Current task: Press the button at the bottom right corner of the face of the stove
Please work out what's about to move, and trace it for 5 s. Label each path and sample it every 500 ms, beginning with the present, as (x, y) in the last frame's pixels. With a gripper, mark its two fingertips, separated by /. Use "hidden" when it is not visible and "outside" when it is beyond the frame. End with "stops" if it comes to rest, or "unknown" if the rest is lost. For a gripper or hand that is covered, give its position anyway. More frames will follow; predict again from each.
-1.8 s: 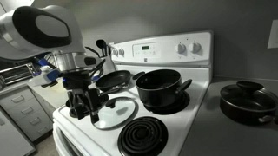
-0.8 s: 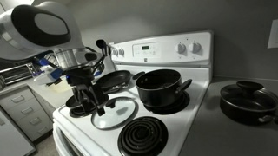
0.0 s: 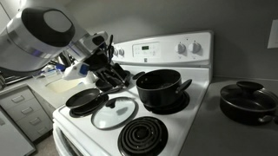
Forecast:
black robot gripper: (127, 85)/(118, 86) (129, 71)/(124, 71) (132, 57)/(130, 56) (132, 54)/(131, 54) (138, 56)/(136, 56) (140, 57)/(138, 57) (147, 54)/(146, 54) (156, 51)/(154, 50) stops

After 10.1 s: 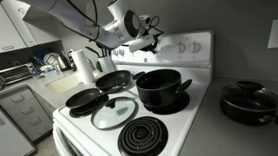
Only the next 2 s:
black robot gripper: (155, 53)/(153, 53) (155, 47)/(153, 47) (150, 43)/(149, 42) stops

